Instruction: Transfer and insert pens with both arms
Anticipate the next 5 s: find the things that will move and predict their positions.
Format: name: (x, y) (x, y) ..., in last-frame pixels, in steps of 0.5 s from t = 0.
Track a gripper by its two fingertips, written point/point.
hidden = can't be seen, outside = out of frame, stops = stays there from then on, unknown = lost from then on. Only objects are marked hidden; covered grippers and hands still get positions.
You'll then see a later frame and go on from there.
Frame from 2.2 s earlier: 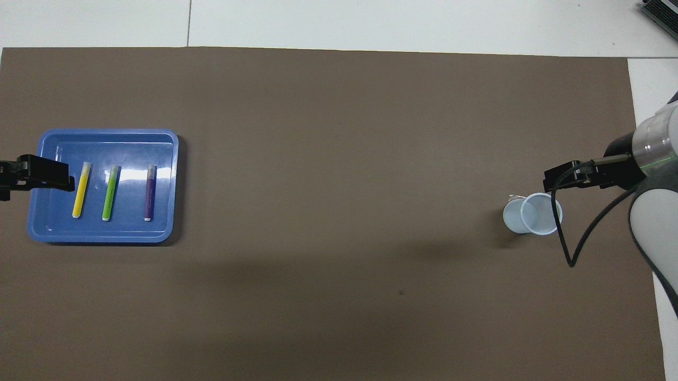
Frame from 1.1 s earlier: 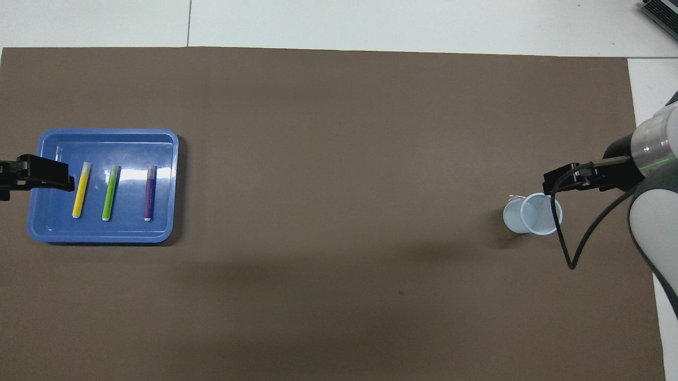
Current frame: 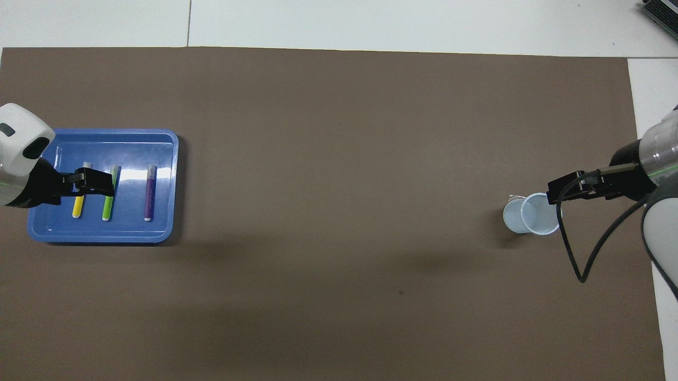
left gripper: (114, 190)/(104, 187) (130, 198)/(116, 195) (137, 207)/(120, 204) (142, 201)/(124, 199) (156, 197)/(136, 196) (166, 194)/(144, 193) (168, 192)/(147, 191) (161, 189)/(149, 189) (159, 188)/(150, 188) (143, 186)/(135, 188) (151, 191)/(143, 196)
right gripper: (548, 197)/(556, 199) (545, 198)/(553, 200) (518, 196)/(527, 198) (486, 210)/(495, 211) (462, 219)/(472, 220) (452, 224)/(462, 225) (450, 222)/(459, 224) (439, 223)/(449, 224) (418, 219)/(428, 221) (383, 203)/(392, 207) (353, 194)/(360, 201)

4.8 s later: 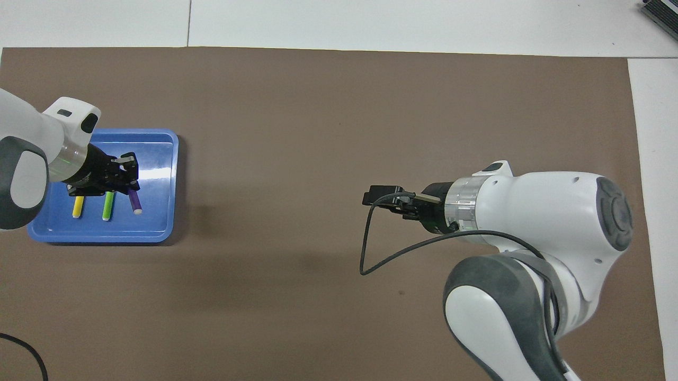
purple pen: (131, 190) (166, 202) (207, 201) (231, 212) (236, 221) (236, 223) (236, 223) (237, 224) (237, 224) (254, 223) (306, 211)
left gripper: (136, 185)/(127, 188) (170, 198)/(163, 204) (214, 199)/(210, 207) (237, 207)/(234, 217) (241, 217)/(238, 227) (241, 218)/(238, 228) (240, 219)/(237, 229) (241, 220)/(238, 229) (242, 219)/(238, 231) (248, 211)/(240, 243) (238, 217)/(229, 245)
right gripper: (363, 198)/(372, 202) (340, 191)/(346, 199) (319, 198)/(323, 207) (288, 201)/(289, 211) (242, 213)/(240, 226) (238, 215)/(236, 227) (235, 218)/(233, 228) (234, 220)/(232, 228) (234, 220)/(232, 228) (252, 219)/(251, 226) (303, 207)/(306, 215)

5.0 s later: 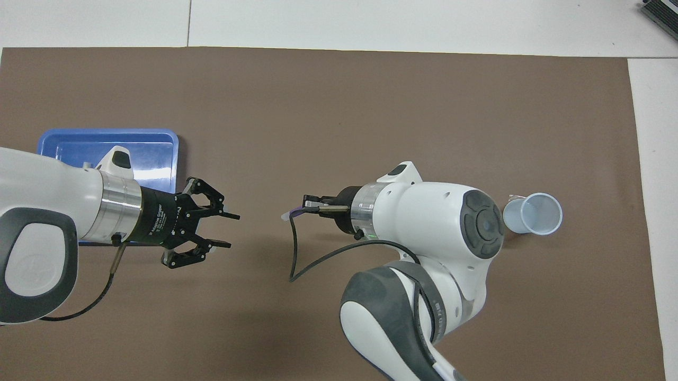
purple pen: (304, 212) (350, 204) (489, 202) (526, 204) (547, 207) (541, 209) (536, 208) hidden hidden hidden (536, 208)
green pen: hidden hidden (109, 193) (109, 193) (109, 193) (109, 193) (109, 193) (108, 193) (109, 196) (112, 192) (140, 200)
left gripper: (239, 217)/(231, 246) (212, 222)/(197, 245) (115, 220)/(98, 225) (101, 207)/(87, 208) (96, 195)/(82, 194) (107, 188)/(91, 187) (121, 184)/(104, 183) (114, 184)/(105, 183) (115, 186)/(106, 186) (118, 182)/(109, 183) (142, 187)/(133, 193)
right gripper: (301, 207)/(303, 216) (350, 199)/(354, 206) (483, 200)/(490, 207) (521, 202)/(527, 209) (543, 206)/(550, 215) (531, 209)/(542, 222) (501, 208)/(517, 220) (419, 208)/(429, 213) (361, 195)/(369, 200) (318, 193)/(323, 201) (295, 193)/(297, 203)

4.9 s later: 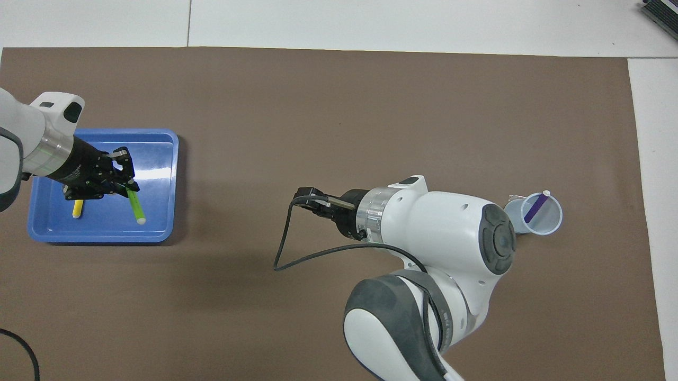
green pen: (133, 201) (168, 194) (203, 210) (219, 221) (231, 228) (233, 228) (234, 227) (234, 227) (234, 226) (235, 226) (241, 224)
left gripper: (136, 187)/(126, 193) (168, 187)/(162, 196) (205, 205)/(201, 216) (220, 215)/(216, 225) (231, 222)/(228, 233) (235, 222)/(232, 233) stops
right gripper: (295, 194)/(297, 203) (295, 193)/(297, 202) (293, 191)/(295, 201) (263, 206)/(262, 217) (239, 218)/(237, 230) (232, 221)/(230, 231) (232, 223)/(230, 231) (232, 222)/(230, 230) (232, 222)/(230, 230) (233, 222)/(230, 230) (239, 220)/(237, 228)

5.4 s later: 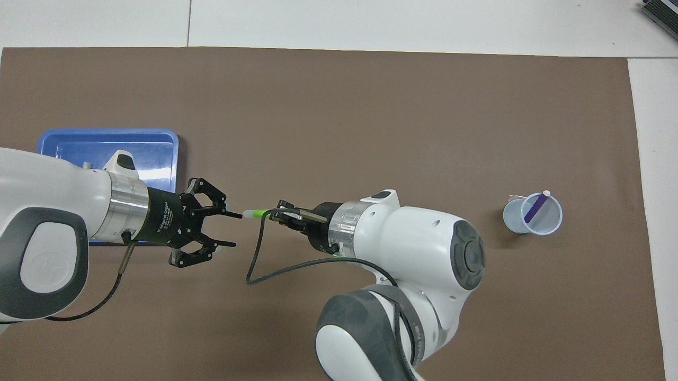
green pen: (268, 214) (324, 207) (454, 213) (534, 212) (563, 206) (553, 214) (535, 218) (531, 218) hidden hidden hidden
left gripper: (243, 216)/(235, 244) (242, 218)/(235, 246) (220, 225)/(206, 246) (161, 228)/(142, 237) (89, 223)/(74, 223) (74, 212)/(60, 210) (79, 201)/(64, 199) (88, 192)/(72, 189) (93, 188)/(76, 185) (88, 186)/(78, 184) (93, 182)/(84, 181)
right gripper: (266, 210)/(265, 218) (322, 203)/(323, 211) (451, 210)/(456, 217) (533, 209)/(538, 215) (566, 202)/(570, 208) (555, 209)/(559, 215) (545, 216)/(561, 229) (519, 217)/(535, 229) (480, 219)/(491, 224) (459, 221)/(468, 224) (437, 220)/(446, 224)

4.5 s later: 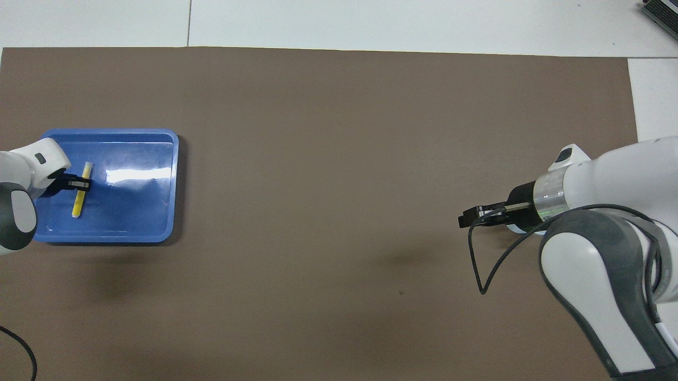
yellow pen: (82, 189) (86, 190) (101, 188) (140, 186) (177, 187) (199, 204) (210, 224) stops
left gripper: (88, 186)/(78, 184) (93, 182)/(84, 181) (105, 177)/(96, 179) (142, 176)/(134, 183) (181, 181)/(175, 192) (202, 199)/(198, 211) (214, 219)/(211, 231) stops
right gripper: (459, 221)/(468, 224) (437, 220)/(446, 224) (400, 214)/(407, 219) (365, 205)/(371, 213) (333, 198)/(337, 207) (275, 188)/(274, 199) (221, 192)/(218, 204) (209, 203)/(205, 215) (204, 213)/(200, 225) (204, 219)/(201, 229) (204, 222)/(201, 230)

